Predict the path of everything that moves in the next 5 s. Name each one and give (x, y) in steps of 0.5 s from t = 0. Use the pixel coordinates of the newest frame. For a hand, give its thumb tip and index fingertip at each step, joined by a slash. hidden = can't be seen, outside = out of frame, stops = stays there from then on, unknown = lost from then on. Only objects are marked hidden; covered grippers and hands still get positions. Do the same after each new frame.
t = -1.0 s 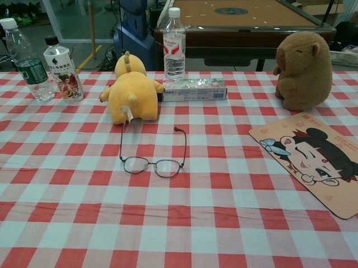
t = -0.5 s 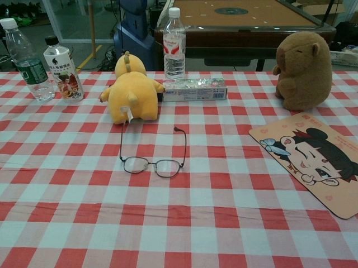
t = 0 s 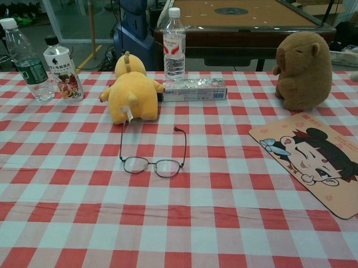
dark thin-framed eyeglasses: (153, 154) (153, 154) (153, 154) (153, 154) (166, 155) (211, 145) (220, 143) (220, 143) (221, 146) stops
silver five-fingered robot hand: (357, 117)/(350, 77) (302, 166)/(252, 134) (239, 181)/(195, 160) (207, 178)/(171, 158) (220, 162)/(188, 143) (260, 148)/(228, 128) (264, 151)/(221, 128) (245, 156)/(204, 134) (242, 167)/(207, 146) (246, 149)/(210, 126) (303, 115)/(261, 82)

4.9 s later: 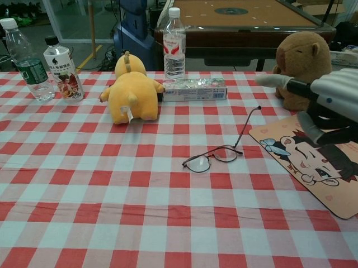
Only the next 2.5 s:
dark thin-framed eyeglasses: (220, 148) (220, 148) (216, 149) (213, 158) (211, 161) (211, 162)
silver five-fingered robot hand: (299, 114)/(256, 80) (321, 119)/(281, 90) (281, 137)/(245, 109) (246, 163)/(213, 138) (236, 176)/(203, 151) (288, 131)/(253, 100)

